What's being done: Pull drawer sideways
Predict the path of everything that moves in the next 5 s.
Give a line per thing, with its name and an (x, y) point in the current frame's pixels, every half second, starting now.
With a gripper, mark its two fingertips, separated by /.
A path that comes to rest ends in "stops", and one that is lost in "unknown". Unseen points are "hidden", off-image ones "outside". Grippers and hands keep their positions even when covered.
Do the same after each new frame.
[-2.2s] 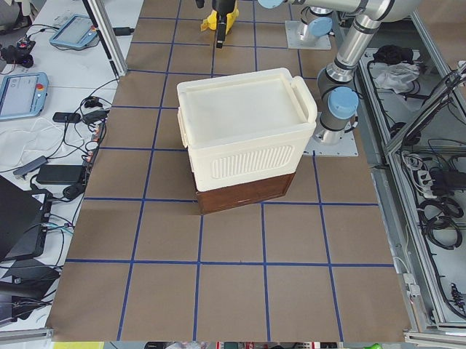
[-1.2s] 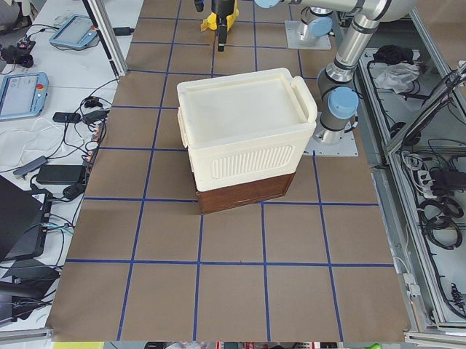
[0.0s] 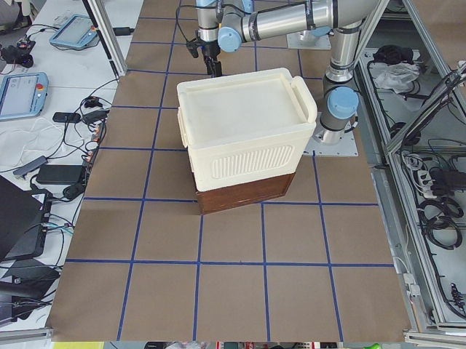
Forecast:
black robot gripper: (217, 83)/(219, 78) (219, 88)/(221, 83) (221, 94)/(223, 89) (221, 101)/(222, 96) (220, 108)/(222, 103) (219, 115)/(221, 110) (219, 117)/(221, 112) (219, 120)/(221, 115) stops

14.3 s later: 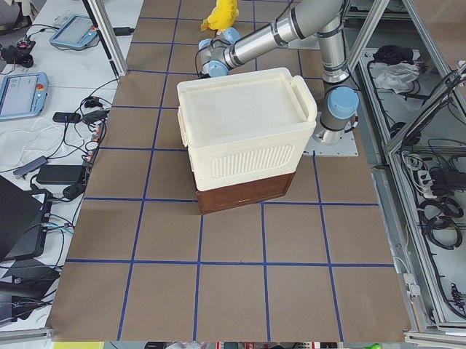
black robot gripper: (217, 112)/(218, 110) (216, 110)/(217, 108) (215, 109)/(216, 106) (214, 108)/(215, 105) (213, 108)/(215, 103) (213, 106)/(214, 100) (213, 103)/(214, 98) (212, 93)/(214, 88) (210, 80)/(213, 74) (213, 65)/(217, 58) (216, 54)/(219, 46)

